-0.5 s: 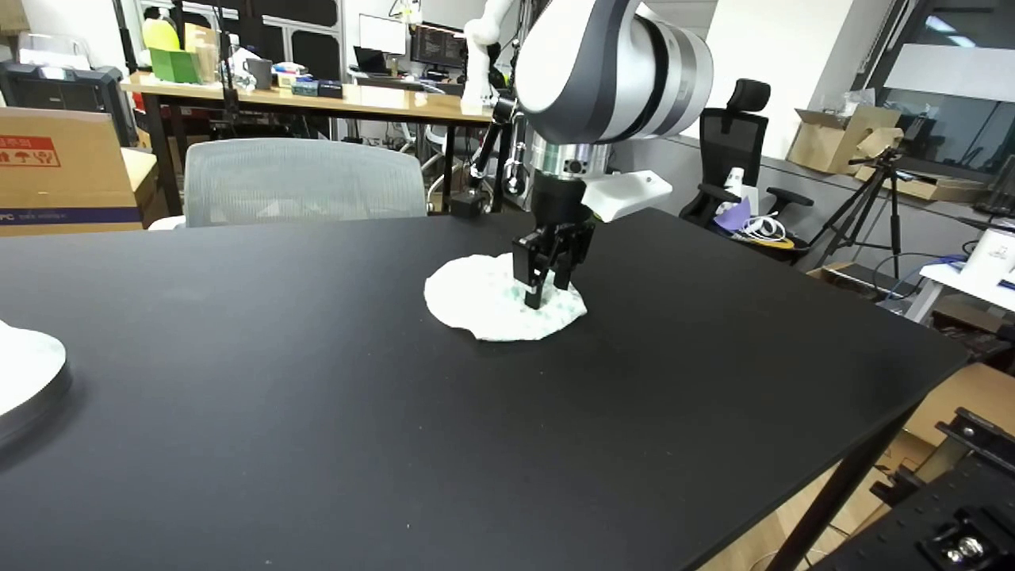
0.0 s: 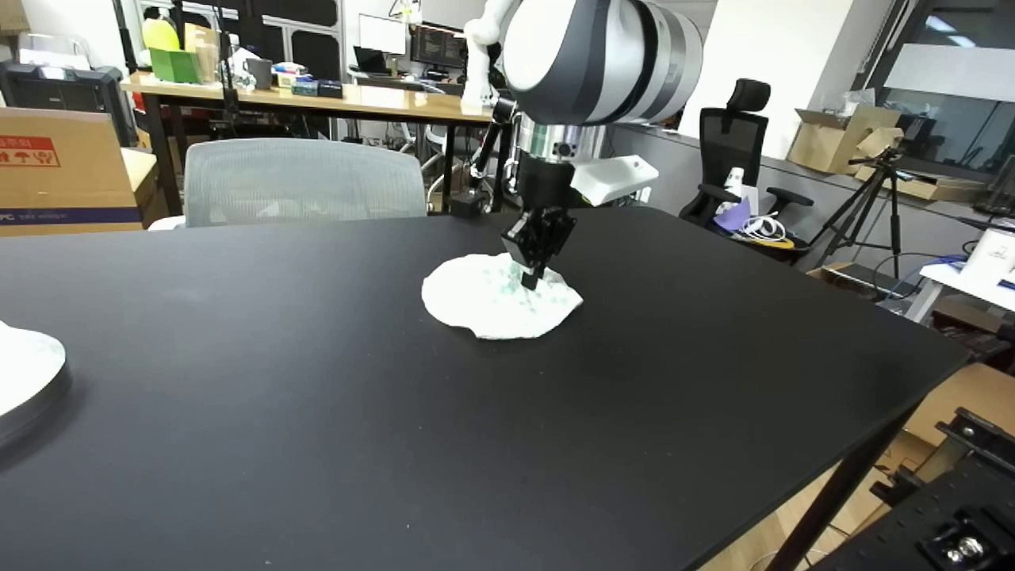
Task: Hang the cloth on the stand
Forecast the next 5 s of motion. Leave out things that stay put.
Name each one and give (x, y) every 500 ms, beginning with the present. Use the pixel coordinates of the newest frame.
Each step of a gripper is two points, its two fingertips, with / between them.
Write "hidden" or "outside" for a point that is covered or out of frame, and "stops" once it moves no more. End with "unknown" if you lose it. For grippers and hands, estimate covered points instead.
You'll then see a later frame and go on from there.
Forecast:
white cloth with green pattern: (501, 295) (489, 259) (476, 224) (461, 174) (479, 125) (496, 94) (509, 75) (517, 77) (525, 97) (523, 131) (519, 146)
gripper: (533, 284)/(529, 286) (499, 233)/(499, 234) (486, 166)/(485, 166) (466, 108)/(465, 108) (486, 58)/(485, 58) (508, 21)/(507, 21) outside outside (539, 18)/(537, 18) (543, 85)/(542, 85) (527, 116)/(525, 116)

